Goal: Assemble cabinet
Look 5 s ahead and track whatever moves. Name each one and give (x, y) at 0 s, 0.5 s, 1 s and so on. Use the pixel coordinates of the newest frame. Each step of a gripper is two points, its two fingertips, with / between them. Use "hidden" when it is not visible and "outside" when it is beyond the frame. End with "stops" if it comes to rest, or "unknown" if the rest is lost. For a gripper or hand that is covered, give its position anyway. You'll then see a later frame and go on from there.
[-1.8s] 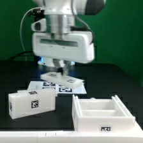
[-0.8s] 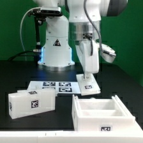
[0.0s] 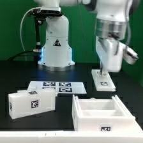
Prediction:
white cabinet door with handle: (103, 81) (104, 77) (101, 78) (98, 79) (95, 80) (99, 80) (100, 81) (95, 83) (99, 83) (107, 83) (108, 80)
gripper: (105, 74)/(105, 75) (105, 72)/(105, 72) (101, 69)/(102, 70) (104, 72)/(105, 73) (94, 74)/(95, 74) (96, 74)/(97, 75) (102, 75)/(102, 75) (95, 76)/(95, 77) (97, 77)/(97, 78) (110, 78)/(110, 79) (108, 72)/(108, 72)

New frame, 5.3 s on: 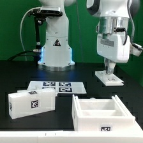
white cabinet door with handle: (109, 78) (100, 77) (100, 79) (97, 83) (97, 86) (100, 86) (103, 86) (101, 88) (100, 87) stops
gripper: (109, 72)/(110, 73) (100, 71)/(101, 72) (98, 74)/(99, 74) (97, 80)/(97, 81) (99, 76)/(100, 77) (102, 78)/(102, 79) (104, 80)/(104, 81) (101, 81)/(101, 82) stops

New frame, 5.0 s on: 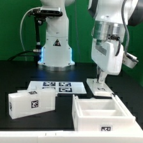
white cabinet door with handle: (100, 88) (99, 88) (99, 89) (100, 89) (101, 91) (105, 95) (105, 97) (109, 104) (110, 105) stops
gripper: (101, 81)/(101, 82) (100, 81)/(100, 82) (99, 82)/(100, 83) (100, 82)/(101, 83) (103, 85)/(104, 86) (106, 88)/(107, 89) (106, 89)/(106, 89) (111, 98)/(112, 98) (111, 98)/(111, 98) (110, 100)/(111, 101) (109, 98)/(113, 101)

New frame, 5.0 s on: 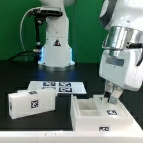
gripper: (109, 98)/(113, 101) (97, 81)/(107, 86) (89, 81)/(99, 84) (69, 76)/(76, 75) (49, 73)/(70, 74) (43, 69)/(70, 72) (31, 74)/(60, 78) (30, 78)/(59, 82) (29, 82)/(57, 83) (30, 82)/(58, 83) (25, 87)/(50, 87)

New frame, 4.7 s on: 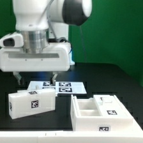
white cabinet door with handle: (38, 93) (38, 93) (38, 93) (36, 93) (38, 91) (49, 88) (58, 86) (65, 86) (71, 85) (80, 84) (83, 84)
gripper: (24, 84)/(50, 84) (24, 87)/(49, 87) (21, 88)/(46, 87) (18, 88)/(39, 88) (27, 88)/(30, 88) (32, 87)/(34, 87) (66, 77)/(68, 78) (66, 78)/(67, 79) (73, 78)/(73, 79) (86, 76)/(86, 77) (84, 77)/(84, 78)

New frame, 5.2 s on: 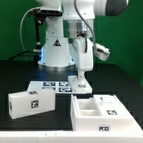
white cabinet door with handle: (80, 85) (81, 87) (81, 89) (78, 89) (79, 89) (81, 89) (82, 89) (82, 88) (81, 88) (80, 89) (79, 89)
gripper: (80, 77)/(80, 78) (82, 80)/(83, 81) (80, 82)/(81, 83) (78, 82)/(79, 83) (78, 81)/(78, 82) (80, 82)/(80, 83) (83, 82)/(83, 82) (81, 81)/(81, 82) (81, 80)/(81, 81) (82, 81)/(82, 82) (79, 81)/(79, 81)

